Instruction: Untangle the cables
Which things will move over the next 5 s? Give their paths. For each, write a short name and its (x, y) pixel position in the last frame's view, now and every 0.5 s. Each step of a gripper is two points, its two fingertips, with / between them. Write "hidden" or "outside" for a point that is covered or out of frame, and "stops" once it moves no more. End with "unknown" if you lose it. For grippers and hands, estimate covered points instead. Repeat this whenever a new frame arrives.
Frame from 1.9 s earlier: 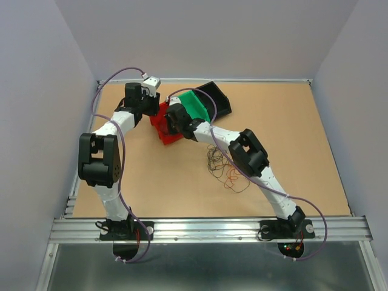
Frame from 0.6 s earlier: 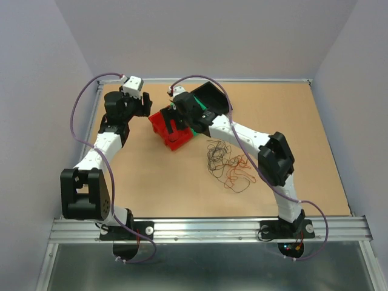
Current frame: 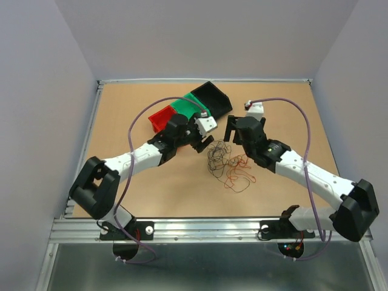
tangle of dark and orange cables: (229, 165) (230, 164) (230, 164) (230, 164) (229, 163) (229, 162) (229, 153) (234, 147) (234, 154) (235, 157) (235, 157)
thin dark cable: (218, 155) (218, 155) (218, 155) (218, 155) (217, 149) (222, 116) (208, 91) (196, 83) (215, 128) (225, 145) (224, 144)
thin dark cable: (218, 159) (218, 159) (218, 159) (218, 159) (218, 156) (218, 154) (223, 143) (236, 131) (231, 144) (230, 150) (230, 150)
thin orange cable: (238, 169) (241, 163) (241, 163) (241, 163) (239, 169) (236, 169) (232, 162) (230, 155) stops
robot's left gripper: (203, 126)/(211, 140) (212, 139)/(216, 148) (213, 139)/(216, 149) (214, 146)/(215, 150) (219, 131)/(219, 131) (228, 89)/(228, 89) (174, 13)/(174, 13) (157, 45)/(157, 45) (215, 120)/(215, 120) (226, 131)/(228, 145) (228, 135)/(228, 136)
robot's right gripper: (227, 129)/(247, 130) (250, 126)/(268, 132) (250, 127)/(266, 133) (252, 128)/(265, 132) (235, 134)/(251, 134) (217, 132)/(233, 127) (220, 118)/(220, 118) (247, 123)/(248, 123) (235, 138)/(235, 138) (229, 138)/(229, 138) (228, 137)/(228, 137)

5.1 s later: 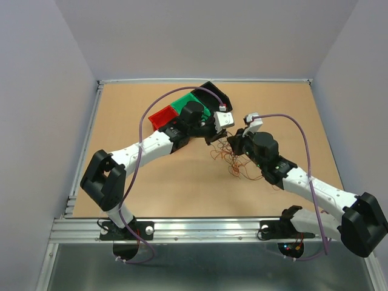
thin dark cable: (224, 144) (224, 142) (218, 102) (150, 59) (200, 70) (199, 79) (190, 90) (191, 111) (194, 118) stops
robot's left gripper: (227, 133)/(227, 135) (227, 132)/(227, 132) (228, 71)/(228, 71) outside (200, 47)/(200, 47) (201, 62)/(201, 62) (193, 69)/(193, 69) (191, 98)/(191, 98) (200, 114)/(200, 114) (196, 92)/(199, 101) (185, 92)/(192, 100)
robot's right gripper: (228, 137)/(228, 137) (228, 137)/(228, 137) (236, 133)/(239, 133) (253, 128)/(266, 132) (256, 127)/(275, 133) (255, 129)/(274, 134) (254, 129)/(272, 134) (253, 130)/(271, 134) (249, 134)/(267, 137) (244, 137)/(262, 139) (229, 142)/(242, 139)

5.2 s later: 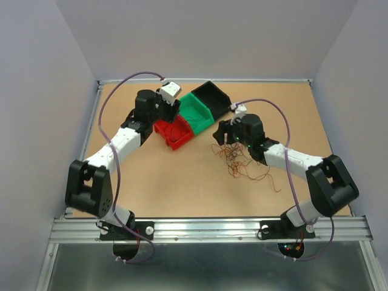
red bin: (172, 127) (171, 127) (171, 127) (171, 127) (172, 128) (173, 129) (171, 133) (170, 136) stops
green bin: (193, 114) (192, 113) (192, 113) (192, 113) (194, 113) (195, 113) (193, 118) (190, 120) stops
black bin: (212, 101) (212, 100) (213, 100) (213, 101) (213, 100) (213, 100) (212, 104) (210, 106) stops
thin dark cable: (173, 131) (173, 132) (173, 132) (173, 132) (174, 133) (175, 133) (173, 138) (171, 140) stops
thin dark cable: (193, 118) hidden hidden hidden hidden (195, 116) hidden hidden hidden (190, 127) (190, 127)
robot's left gripper: (170, 103)/(180, 110) (151, 87)/(164, 91) (149, 87)/(163, 90) (149, 88)/(163, 91) (150, 88)/(163, 91) (150, 88)/(163, 91) (151, 89)/(164, 92) (158, 92)/(170, 97) (166, 99)/(177, 103) (164, 95)/(175, 100) (177, 99)/(191, 111)
robot's right gripper: (213, 135)/(224, 130) (184, 127)/(193, 121) (184, 123)/(190, 119) (186, 123)/(192, 119) (189, 125)/(195, 122) (190, 124)/(194, 122) (189, 129)/(192, 127) (184, 131)/(187, 128) (182, 133)/(189, 129) (191, 130)/(204, 124) (228, 136)/(243, 135)

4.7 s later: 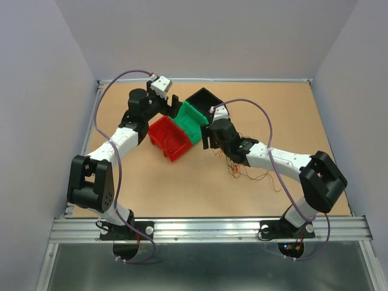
thin dark cable: (233, 147) (233, 147) (231, 147) (229, 145) (229, 144) (230, 145) (230, 145) (229, 143) (232, 113) (212, 99) (195, 107)
robot's left gripper: (167, 93)/(182, 103) (184, 104)/(196, 117) (186, 104)/(199, 120) (186, 105)/(199, 120) (200, 114)/(210, 130) (222, 123)/(230, 138) (228, 129)/(235, 140) (232, 138)/(232, 138) (236, 98)/(236, 98) (207, 96)/(207, 96) (184, 107)/(184, 107)
robot's right gripper: (204, 137)/(219, 133) (240, 134)/(255, 136) (237, 142)/(246, 142) (240, 134)/(241, 134) (237, 128)/(243, 128) (247, 126)/(257, 128) (274, 126)/(284, 133) (272, 128)/(282, 135) (252, 127)/(265, 129) stops

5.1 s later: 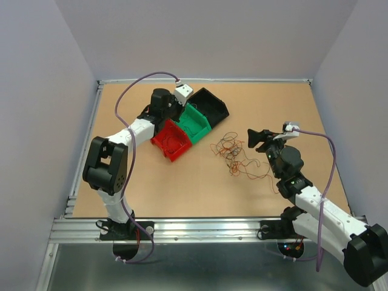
tangle of dark and orange cables: (238, 157) (238, 157) (238, 157) (238, 157) (238, 157) (238, 157) (238, 157) (237, 157) (234, 158) (231, 161) (230, 163)
thin dark cable: (192, 109) (186, 90) (192, 104) (190, 122) (192, 127) (192, 127) (192, 127) hidden hidden hidden hidden
thin orange cable: (229, 151) (229, 151) (229, 151) (229, 151) (229, 151) (229, 151) (229, 151) (227, 150) (221, 148) (218, 154) (216, 157)
robot's left gripper: (184, 109)/(184, 109) (182, 87)/(182, 87) (187, 101)/(187, 101) (182, 115)/(186, 118) (175, 101)/(184, 108) (168, 111)/(178, 120) (190, 110)/(201, 120) (187, 118)/(198, 128) (194, 121)/(203, 133) (200, 126)/(207, 141) (205, 130)/(210, 147)
robot's right gripper: (250, 128)/(263, 129) (250, 128)/(263, 129) (252, 126)/(266, 127) (252, 127)/(266, 128) (250, 128)/(263, 129) (244, 130)/(261, 131) (235, 139)/(250, 140) (238, 139)/(238, 139) (230, 131)/(230, 131) (226, 142)/(226, 142) (222, 148)/(222, 148)

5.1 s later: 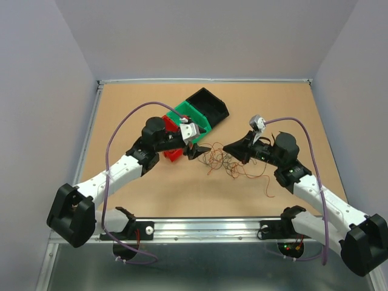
tangle of dark and orange cables: (230, 163) (230, 164) (229, 162) (232, 161) (236, 163) (236, 163) (236, 163) (241, 160) (249, 159) (257, 159) (257, 159)
thin orange cable: (216, 157) (215, 161) (213, 140) (218, 92) (208, 66) (197, 70) (193, 67) (203, 68) (170, 67) (126, 68) (193, 45)
robot's left gripper: (207, 131)/(211, 149) (219, 147)/(219, 147) (226, 114)/(226, 114) (226, 26)/(226, 26) outside outside outside outside outside outside outside
robot's right gripper: (222, 148)/(222, 148) (218, 152)/(218, 152) (212, 152)/(221, 140) (213, 148)/(222, 141) (223, 140)/(223, 140) (214, 139)/(229, 132) (208, 130)/(208, 130) (254, 119)/(254, 119) (294, 136)/(294, 136) (281, 128)/(294, 140) (273, 129)/(287, 139)

